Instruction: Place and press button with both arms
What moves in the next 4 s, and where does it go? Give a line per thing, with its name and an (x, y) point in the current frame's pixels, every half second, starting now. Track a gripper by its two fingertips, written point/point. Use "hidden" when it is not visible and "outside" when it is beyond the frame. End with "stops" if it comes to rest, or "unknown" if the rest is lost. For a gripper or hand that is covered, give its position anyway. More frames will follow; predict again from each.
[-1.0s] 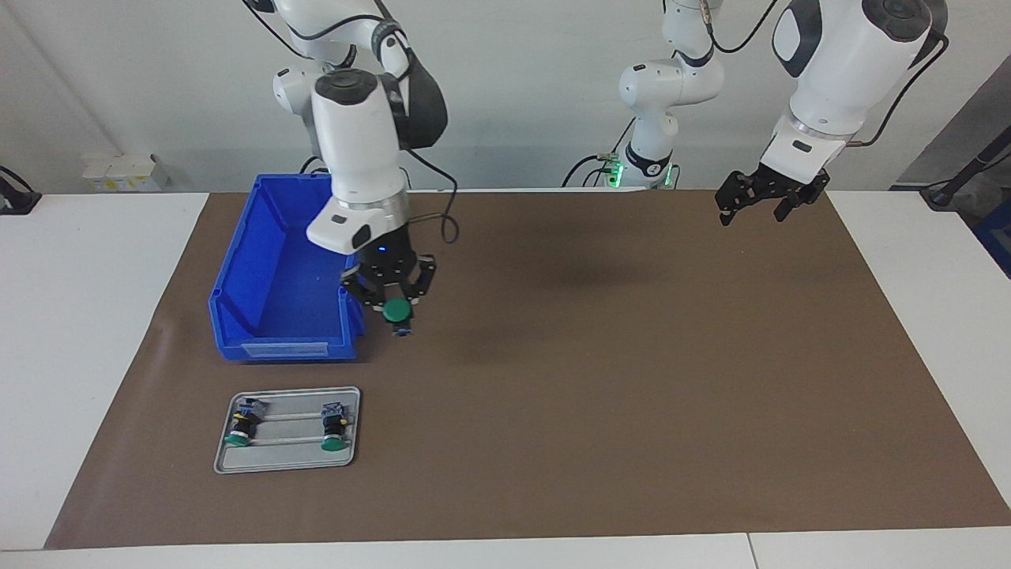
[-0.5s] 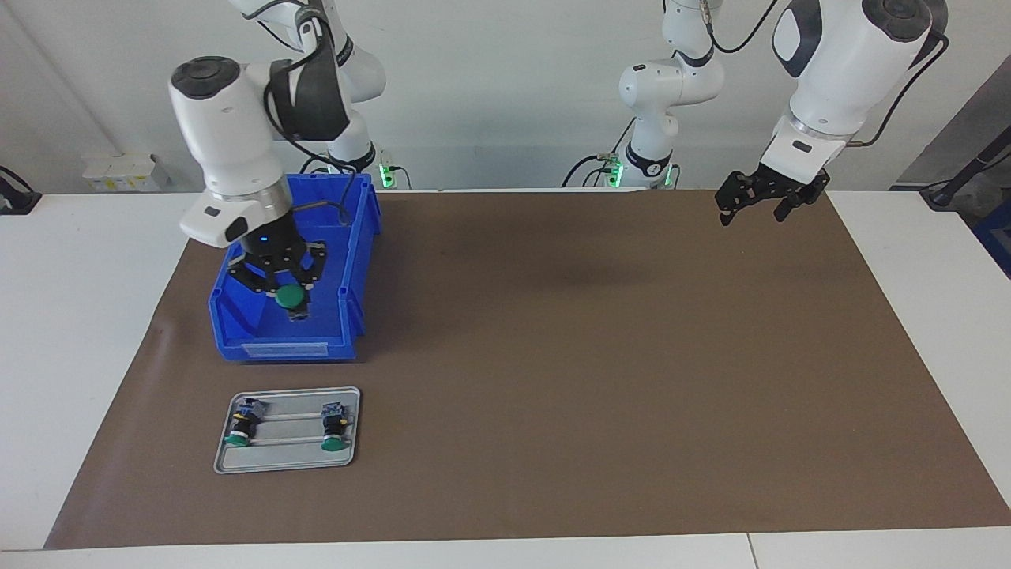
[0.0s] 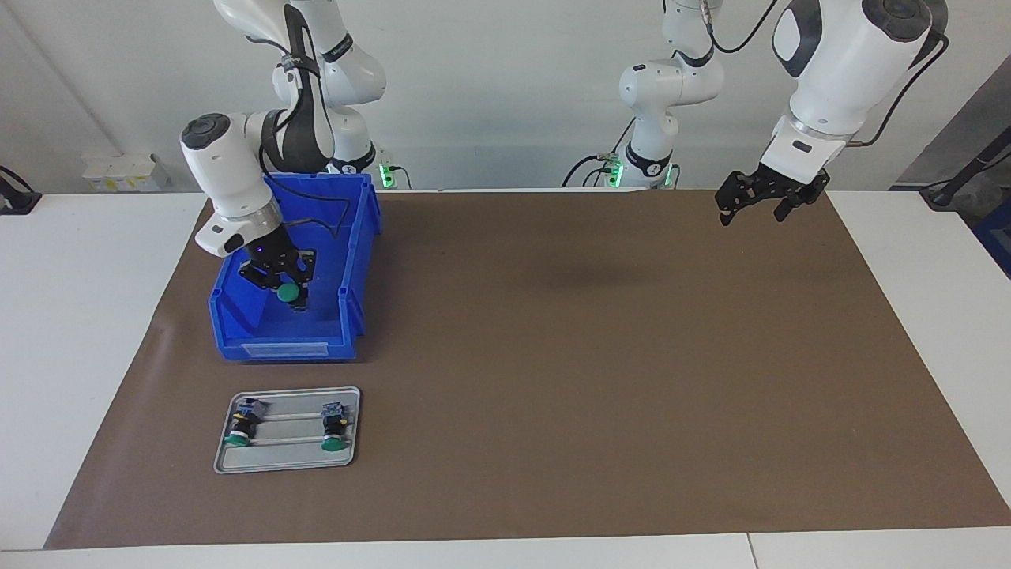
robot's right gripper: (288, 298)/(305, 295) (297, 302)/(313, 299) (278, 302)/(321, 295) (241, 272)/(293, 267) (201, 203)/(256, 205) (193, 197)/(251, 200) (194, 192)/(252, 196) (201, 192)/(258, 195) (203, 190)/(260, 192)

